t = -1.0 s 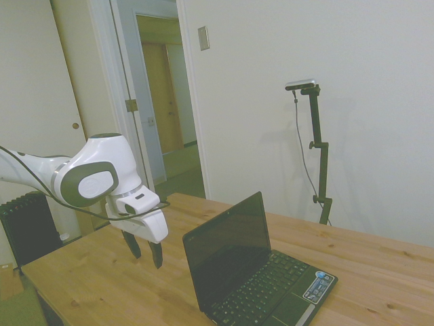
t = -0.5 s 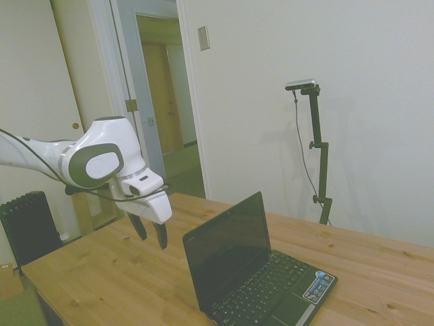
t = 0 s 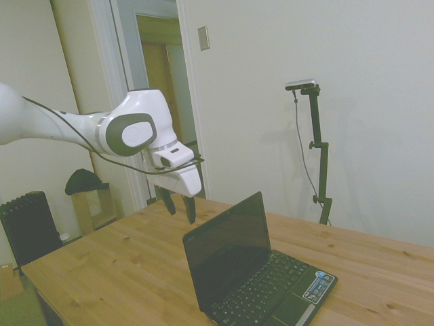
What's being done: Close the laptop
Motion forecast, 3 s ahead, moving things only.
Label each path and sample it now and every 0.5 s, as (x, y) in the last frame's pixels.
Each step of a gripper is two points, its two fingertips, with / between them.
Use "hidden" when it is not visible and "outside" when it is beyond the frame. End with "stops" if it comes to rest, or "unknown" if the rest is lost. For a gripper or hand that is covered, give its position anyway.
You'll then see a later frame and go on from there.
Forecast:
black laptop: (252, 269) (252, 269) (252, 269) (253, 269) (256, 275) (263, 287) (270, 300)
gripper: (192, 219)/(175, 211) (203, 209)/(187, 202) (199, 209)/(189, 204) (206, 218)/(200, 214) (231, 235)/(231, 235) (279, 292)/(279, 292) (288, 301)/(288, 301)

